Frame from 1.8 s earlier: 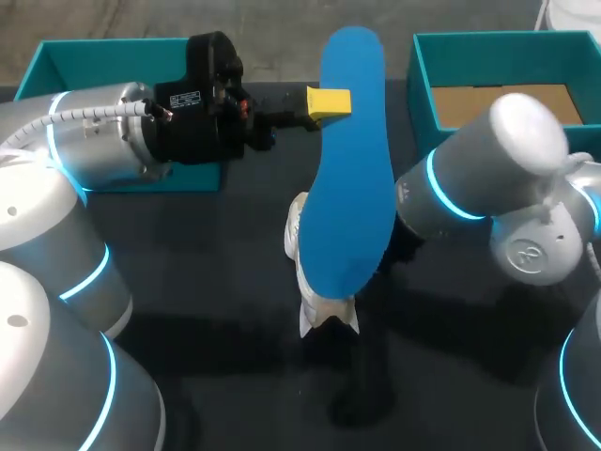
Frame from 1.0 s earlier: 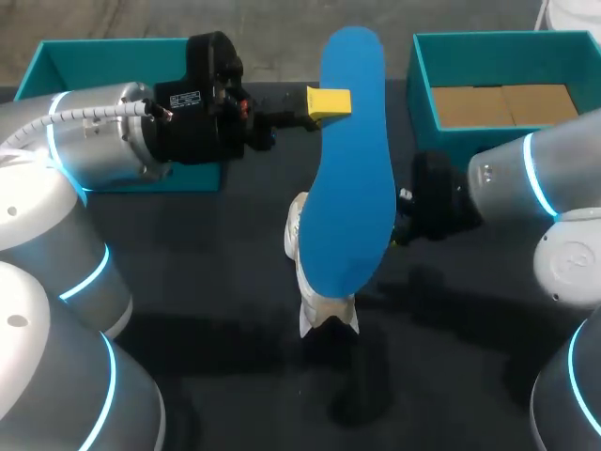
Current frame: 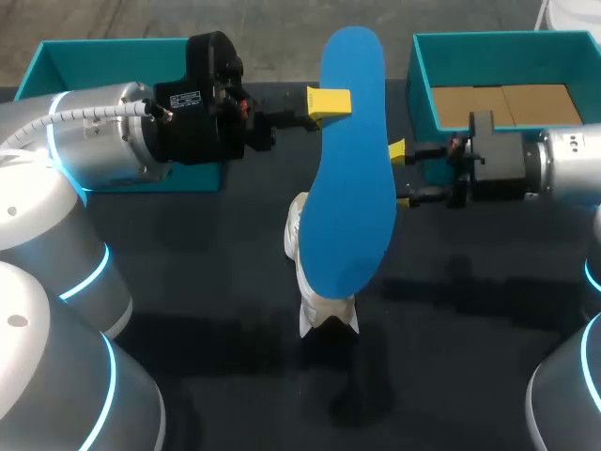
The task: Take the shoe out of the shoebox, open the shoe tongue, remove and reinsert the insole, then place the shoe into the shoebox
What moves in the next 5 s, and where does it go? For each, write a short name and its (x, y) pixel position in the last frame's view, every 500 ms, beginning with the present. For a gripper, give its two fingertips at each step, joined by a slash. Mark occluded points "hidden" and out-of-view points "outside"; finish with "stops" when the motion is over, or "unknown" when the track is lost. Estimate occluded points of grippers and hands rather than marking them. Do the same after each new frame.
blue and black insole: (350, 169) (350, 169) (350, 169) (350, 169) (350, 169) (350, 170) (350, 171) (341, 151) (317, 129) (296, 119) (291, 111)
robot's left gripper: (350, 103)/(349, 102) (350, 103)/(349, 102) (350, 103)/(349, 102) (350, 103)/(349, 102) (350, 103)/(349, 102) (350, 103)/(349, 102) (350, 103)/(349, 102) (339, 94)/(338, 94) (303, 77)/(302, 77) (299, 93)/(298, 94) (285, 92)/(284, 94)
robot's right gripper: (378, 160)/(384, 192) (376, 148)/(382, 182) (371, 137)/(377, 175) (367, 144)/(373, 183) (365, 147)/(372, 186) (365, 147)/(372, 186) (376, 138)/(384, 177) stops

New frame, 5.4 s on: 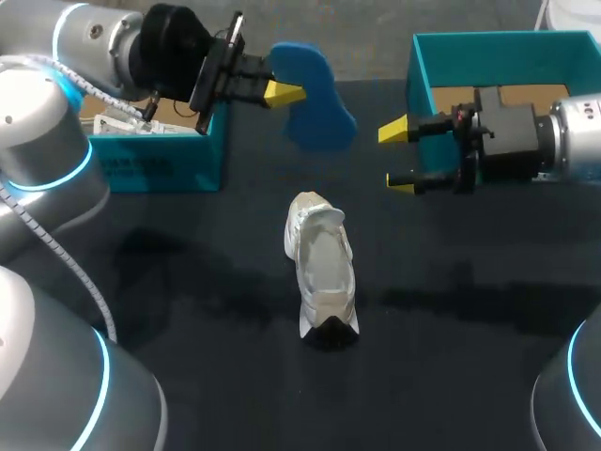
blue and black insole: (313, 98) (313, 100) (312, 114) (306, 131) (312, 160) (324, 161) (334, 157) (338, 155) (341, 164) (335, 174) (329, 180)
robot's left gripper: (304, 87)/(303, 90) (300, 94)/(299, 98) (300, 120)/(300, 123) (297, 153)/(297, 155) (312, 182)/(311, 184) (327, 183)/(327, 185) (339, 179)/(338, 180) (335, 183)/(332, 193) (305, 141)/(285, 186) (299, 135)/(275, 181) (298, 105)/(257, 155)
robot's right gripper: (378, 139)/(386, 179) (378, 139)/(386, 178) (384, 126)/(388, 169) (389, 107)/(387, 154) (365, 116)/(365, 148) (341, 126)/(342, 149) (336, 134)/(336, 139) (337, 137)/(337, 139) (344, 154)/(344, 156) (335, 161)/(335, 163) (330, 165)/(330, 167)

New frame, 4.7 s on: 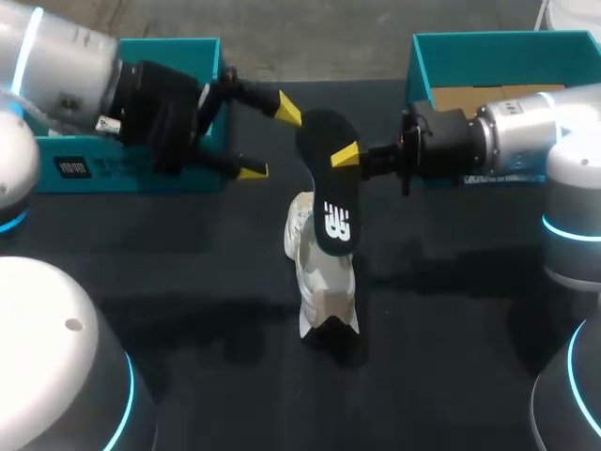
blue and black insole: (332, 179) (327, 181) (321, 186) (315, 186) (314, 187) (314, 188) (315, 187) (320, 184) (334, 179) (341, 185) (339, 183)
robot's left gripper: (297, 121)/(267, 169) (302, 108)/(254, 154) (311, 114)/(251, 143) (335, 117)/(270, 137) (342, 116)/(275, 129) (343, 116)/(277, 129) (345, 116)/(278, 130) (358, 97)/(294, 119) (341, 86)/(286, 116) (314, 79)/(276, 119) (302, 90)/(277, 132)
robot's right gripper: (332, 164)/(332, 166) (327, 167)/(328, 169) (322, 171)/(322, 173) (315, 171)/(316, 173) (314, 173)/(315, 175) (315, 173)/(316, 175) (316, 172)/(316, 174) (321, 168)/(321, 170) (336, 163)/(336, 165) (343, 170)/(343, 172) (341, 168)/(341, 169)

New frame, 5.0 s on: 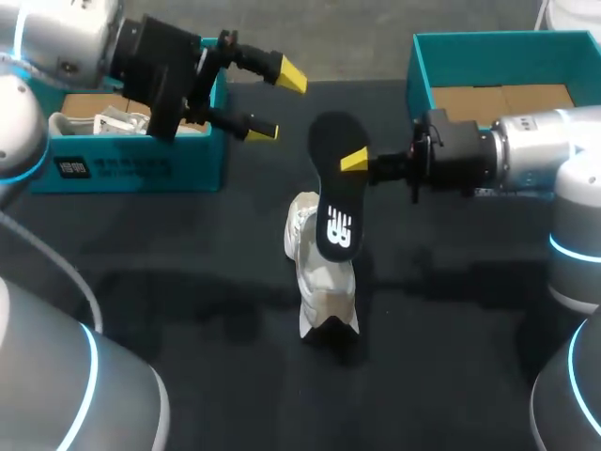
blue and black insole: (339, 183) (350, 174) (348, 173) (338, 175) (329, 176) (326, 177) (326, 178) (325, 181) (313, 196) stops
robot's left gripper: (302, 90)/(277, 132) (287, 121)/(272, 164) (293, 128)/(285, 172) (311, 130)/(306, 171) (323, 135)/(321, 159) (327, 143)/(326, 154) (327, 150)/(327, 153) (326, 153)/(326, 157) (319, 176)/(319, 180) stops
robot's right gripper: (341, 168)/(341, 169) (353, 161)/(353, 163) (353, 159)/(353, 161) (336, 159)/(336, 161) (328, 161)/(328, 163) (328, 160)/(328, 162) (328, 161)/(328, 163) (338, 154)/(341, 182) (364, 169)/(379, 192) (363, 166)/(386, 188) (363, 166)/(385, 188)

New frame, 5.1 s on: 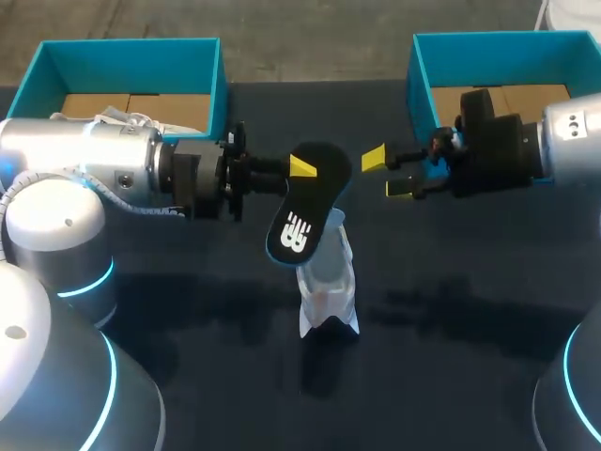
blue and black insole: (310, 199) (310, 199) (297, 200) (294, 202) (288, 207) (287, 209) (290, 213) (288, 227) (287, 234) (287, 242) (288, 249)
robot's left gripper: (315, 175)/(315, 179) (315, 175)/(315, 179) (308, 181)/(308, 185) (306, 185)/(306, 189) (302, 202)/(302, 207) (304, 202)/(305, 207) (303, 213)/(303, 217) (300, 229)/(300, 233) (300, 235)/(300, 239) (299, 238)/(300, 242) (298, 245)/(299, 249)
robot's right gripper: (363, 166)/(385, 188) (362, 168)/(385, 189) (358, 192)/(381, 184) (370, 197)/(390, 180) (379, 225)/(392, 187) (386, 254)/(395, 211) (395, 264)/(400, 215) (394, 282)/(383, 230) (387, 275)/(376, 224) (386, 274)/(374, 224) (391, 276)/(379, 226)

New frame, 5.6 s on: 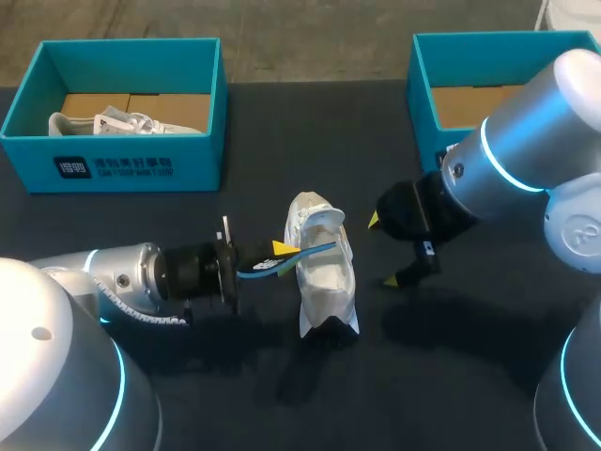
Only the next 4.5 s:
blue and black insole: (288, 258) (298, 263) (303, 267) (308, 271) (313, 275) (316, 275) (318, 275) (320, 275) (321, 272) (321, 270)
robot's left gripper: (300, 253)/(301, 257) (308, 255)/(308, 259) (316, 263)/(316, 267) (318, 265)/(318, 269) (316, 271)/(316, 275) (323, 268)/(324, 272) (329, 268)/(329, 271) (324, 272)/(324, 275) (324, 272)/(324, 275) (321, 268)/(321, 271)
robot's right gripper: (388, 280)/(375, 230) (388, 279)/(376, 231) (404, 278)/(389, 231) (412, 289)/(393, 241) stops

